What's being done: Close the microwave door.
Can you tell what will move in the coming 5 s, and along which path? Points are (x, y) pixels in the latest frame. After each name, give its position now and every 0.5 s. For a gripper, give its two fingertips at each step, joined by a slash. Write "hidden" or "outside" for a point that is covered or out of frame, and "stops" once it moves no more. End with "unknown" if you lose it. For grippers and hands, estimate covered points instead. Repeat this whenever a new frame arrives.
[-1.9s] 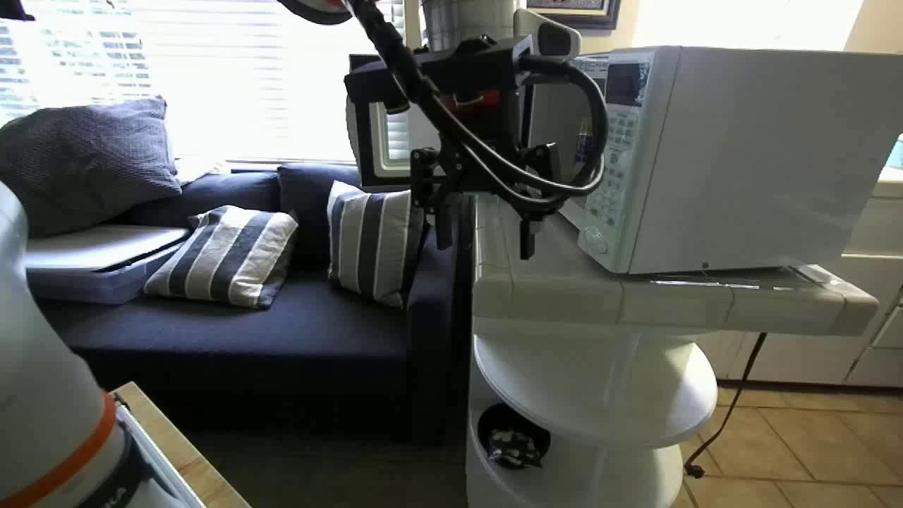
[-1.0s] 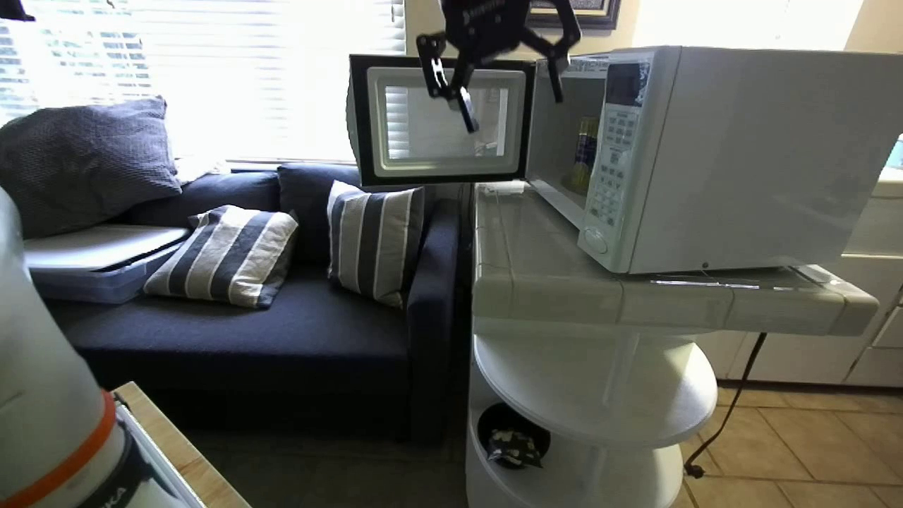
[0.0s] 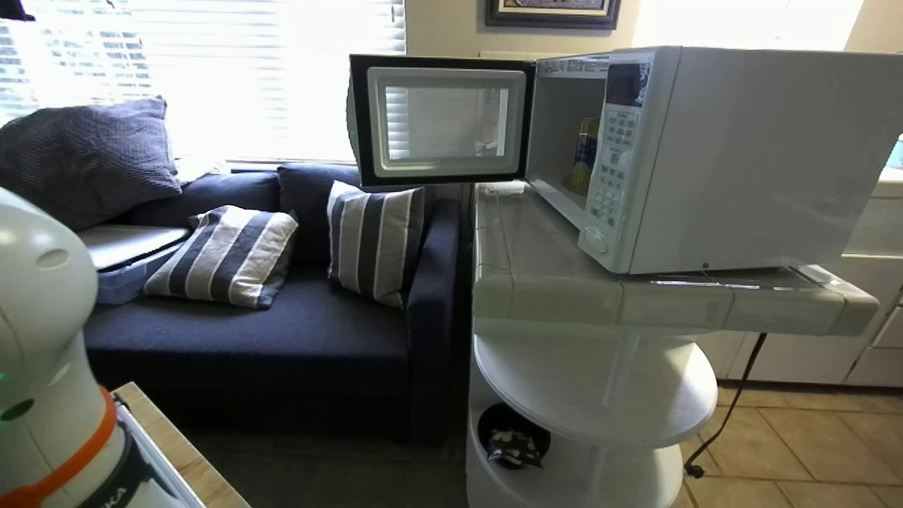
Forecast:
white microwave door: (440, 120) (440, 120) (440, 120) (440, 120) (440, 120) (440, 120) (440, 120) (440, 120) (444, 122) (449, 126) (457, 129)
gripper: outside outside outside outside outside/(355, 1) (365, 32)/(364, 32) (363, 48)/(363, 48) (363, 54)/(362, 54) (363, 54)/(363, 54) (369, 68)/(369, 68) (395, 69)/(395, 69)

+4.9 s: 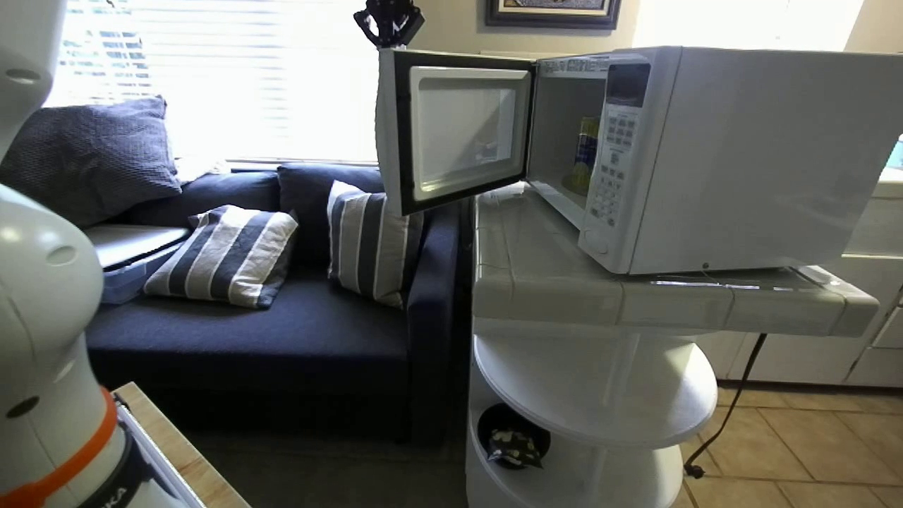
white microwave door: (453, 128) (483, 134) (512, 139) (540, 141) (552, 141) (552, 141) (557, 141) stops
gripper: (391, 69)/(390, 70) (436, 65)/(435, 65) (496, 62)/(496, 62) (518, 80)/(517, 81) (525, 75)/(525, 75) (554, 76)/(553, 76) (577, 70)/(577, 70) (589, 69)/(589, 69) (592, 68)/(591, 69) (562, 49)/(561, 50) (521, 37)/(521, 38)

